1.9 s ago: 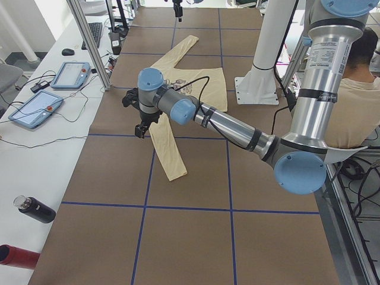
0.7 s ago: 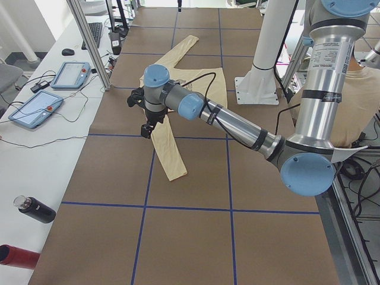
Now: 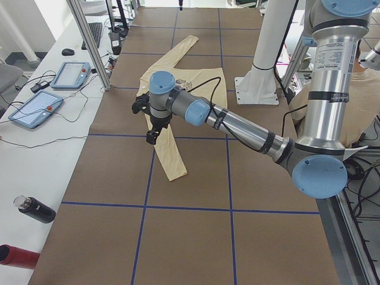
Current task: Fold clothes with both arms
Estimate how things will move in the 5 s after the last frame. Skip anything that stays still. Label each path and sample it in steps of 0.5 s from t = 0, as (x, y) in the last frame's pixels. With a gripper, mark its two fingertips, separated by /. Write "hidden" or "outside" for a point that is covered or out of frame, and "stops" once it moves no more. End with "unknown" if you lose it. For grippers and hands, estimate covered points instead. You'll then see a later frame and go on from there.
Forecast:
robot's left gripper: (154, 143)/(165, 129) (154, 145)/(165, 130) (152, 145)/(161, 130) (148, 143)/(158, 128) (148, 142)/(158, 127) (148, 142)/(158, 127) (148, 143)/(158, 128) (147, 140)/(158, 126) (147, 139)/(157, 123) stops
robot's right gripper: (182, 11)/(182, 7) (183, 16)/(183, 11) (184, 28)/(185, 24) (186, 36)/(188, 32) (190, 37)/(192, 33) (191, 37)/(192, 35) (191, 37)/(191, 37) (183, 39)/(183, 39) (164, 56)/(164, 56) (152, 71)/(152, 71) (152, 87)/(152, 87)

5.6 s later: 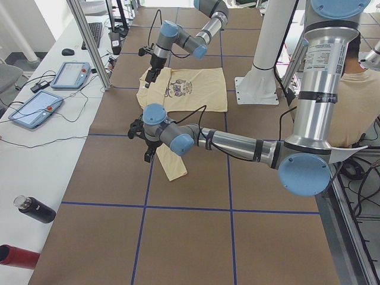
pale yellow long-sleeve shirt: (175, 100) (175, 100) (175, 100) (175, 100) (175, 100) (175, 100) (175, 99) (176, 98) (176, 96) (177, 94) (178, 91)
robot's left gripper: (151, 159)/(158, 143) (158, 173)/(164, 157) (166, 178)/(170, 164) (170, 175)/(174, 163) (172, 179)/(176, 168) (173, 181)/(176, 170) (174, 180)/(175, 174) (168, 168)/(168, 167) (163, 118)/(164, 118) (164, 82)/(164, 81) (159, 61)/(159, 61)
robot's right gripper: (147, 88)/(153, 83) (152, 68)/(158, 64) (156, 46)/(162, 44) (161, 41)/(166, 38) (162, 39)/(167, 37) (163, 38)/(168, 36) (162, 37)/(167, 35) (163, 36)/(168, 34) (167, 35)/(172, 33) (169, 30)/(172, 26) (170, 25)/(172, 19)

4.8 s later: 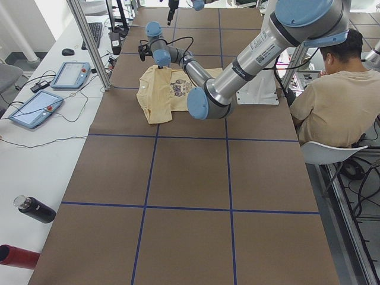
robot's left gripper: (161, 68)/(161, 68) (159, 58)/(158, 58) (161, 57)/(160, 55) (163, 58)/(161, 49) (170, 72)/(168, 62) (173, 82)/(172, 71) (173, 85)/(172, 73) (173, 86)/(172, 75) (173, 86)/(172, 75) (173, 86)/(172, 75) (175, 91)/(174, 80)
robot's right gripper: (169, 26)/(172, 21) (170, 24)/(172, 18) (171, 23)/(174, 17) (172, 23)/(175, 18) (183, 44)/(188, 40) (209, 62)/(214, 59) (215, 67)/(220, 64) (218, 69)/(223, 66) (218, 70)/(223, 67) (219, 71)/(222, 69) (221, 68)/(221, 68)

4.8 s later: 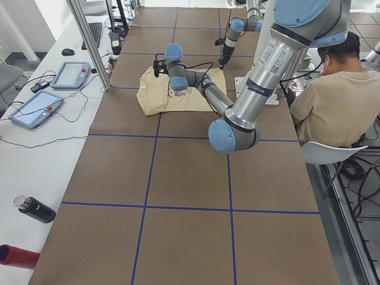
pale yellow long-sleeve shirt: (179, 90) (179, 90) (179, 90) (179, 90) (179, 90) (179, 90) (179, 90) (178, 89) (177, 88) (170, 89) (163, 90)
robot's left gripper: (173, 87)/(172, 76) (189, 98)/(187, 88) (215, 106)/(211, 97) (223, 112)/(218, 104) (226, 114)/(222, 107) (228, 114)/(224, 108) (227, 110)/(227, 110) (228, 102)/(228, 101) (215, 87)/(215, 87) (180, 84)/(180, 84) (150, 97)/(150, 97)
robot's right gripper: (221, 70)/(221, 70) (221, 67)/(221, 67) (221, 66)/(221, 66) (220, 66)/(221, 66) (220, 67)/(221, 66) (221, 67)/(221, 66) (221, 67)/(221, 66) (220, 66)/(221, 66) (211, 56)/(211, 56) (179, 50)/(180, 50) (154, 57)/(154, 57)

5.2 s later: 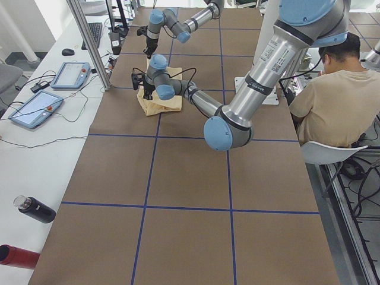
pale yellow long-sleeve shirt: (161, 90) (160, 90) (160, 91) (159, 91) (159, 91) (159, 91) (159, 91) (160, 90) (161, 89) (177, 85) (193, 81)
robot's left gripper: (145, 98)/(145, 98) (136, 101)/(136, 101) (135, 106)/(135, 106) (135, 107)/(135, 106) (136, 103)/(136, 99) (140, 105)/(139, 101) (141, 104)/(141, 100) (141, 104)/(141, 100) (141, 104)/(141, 100) (146, 94)/(146, 90) (162, 88)/(161, 83)
robot's right gripper: (149, 59)/(150, 59) (148, 63)/(148, 63) (147, 66)/(147, 66) (143, 67)/(145, 65) (147, 63)/(154, 60) (166, 64)/(173, 62) (172, 68)/(179, 65) (177, 70)/(180, 69) (185, 63)/(185, 63) (217, 62)/(217, 62) (237, 62)/(240, 60)

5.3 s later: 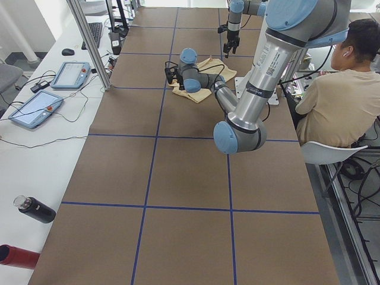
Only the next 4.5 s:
pale yellow long-sleeve shirt: (203, 78) (203, 79) (203, 79) (203, 79) (200, 80) (196, 82) (183, 92) (179, 95) stops
robot's left gripper: (181, 90)/(179, 84) (199, 103)/(197, 97) (201, 102)/(199, 96) (201, 102)/(198, 97) (199, 100)/(199, 99) (182, 97)/(182, 97) (149, 97)/(149, 97) (144, 97)/(143, 91) (148, 95)/(147, 88) (147, 95)/(146, 89)
robot's right gripper: (226, 58)/(233, 54) (202, 55)/(211, 52) (199, 56)/(207, 53) (198, 56)/(206, 54) (197, 57)/(206, 54) (197, 57)/(206, 54) (198, 62)/(207, 59) (205, 73)/(214, 70) (203, 80)/(213, 79) (202, 83)/(213, 83)

